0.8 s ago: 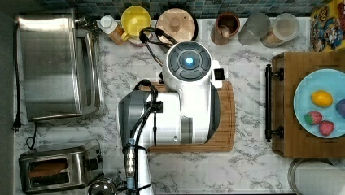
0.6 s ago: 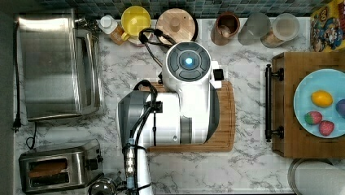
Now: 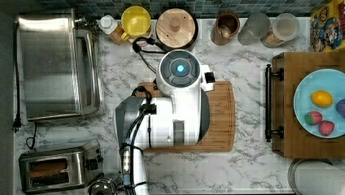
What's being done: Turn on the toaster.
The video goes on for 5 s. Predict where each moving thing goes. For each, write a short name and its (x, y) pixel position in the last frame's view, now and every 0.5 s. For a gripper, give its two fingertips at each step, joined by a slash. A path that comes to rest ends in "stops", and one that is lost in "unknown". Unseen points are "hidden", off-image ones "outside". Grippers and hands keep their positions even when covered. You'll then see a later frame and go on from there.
gripper: (176, 95)/(171, 93) (156, 112)/(151, 109) (133, 127)/(129, 126) (108, 143)/(102, 142) (98, 162)/(93, 162) (100, 167)/(95, 167) (97, 170)/(92, 171) (91, 168)/(87, 169) (95, 166)/(90, 167) (99, 162)/(94, 162) (101, 160)/(96, 161)

